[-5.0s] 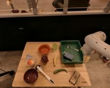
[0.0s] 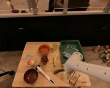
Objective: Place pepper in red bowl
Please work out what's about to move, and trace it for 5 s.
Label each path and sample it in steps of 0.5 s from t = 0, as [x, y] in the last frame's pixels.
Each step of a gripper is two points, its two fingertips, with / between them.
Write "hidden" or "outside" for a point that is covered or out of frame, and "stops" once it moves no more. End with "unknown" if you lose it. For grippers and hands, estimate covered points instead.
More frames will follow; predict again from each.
green pepper: [60, 71] [60, 71] [59, 71] [59, 71] [58, 71] [58, 71] [57, 71] [57, 71] [56, 71] [56, 71] [56, 72]
robot's right gripper: [67, 80]/[64, 66] [66, 80]/[63, 67] [65, 81]/[62, 68] [65, 81]/[62, 68] [65, 81]/[62, 68] [64, 80]/[62, 70] [64, 78]/[62, 72] [64, 78]/[62, 72] [64, 74]/[63, 73] [62, 72]/[62, 71] [60, 69]/[60, 68]

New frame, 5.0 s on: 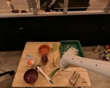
green pepper: [56, 72] [54, 69] [53, 67] [51, 64] [50, 62] [48, 60] [47, 57] [45, 55] [44, 53] [42, 50] [41, 48]
robot's right gripper: [60, 69]/[60, 68] [57, 66]/[57, 65] [55, 63]/[55, 62] [52, 59]/[52, 58] [53, 58]/[52, 57] [54, 54]/[53, 53] [53, 51]/[53, 50] [51, 49]/[50, 49] [48, 48]/[48, 48] [47, 47]/[46, 46] [45, 45]/[45, 45]

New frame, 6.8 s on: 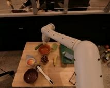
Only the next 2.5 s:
green pepper: [40, 46] [40, 46] [40, 47] [41, 47] [42, 47] [42, 47]
robot's right gripper: [44, 44]/[44, 43] [44, 44]/[44, 44] [44, 45]/[44, 44] [46, 45]/[46, 44] [47, 45]/[47, 43] [47, 48]/[46, 42]

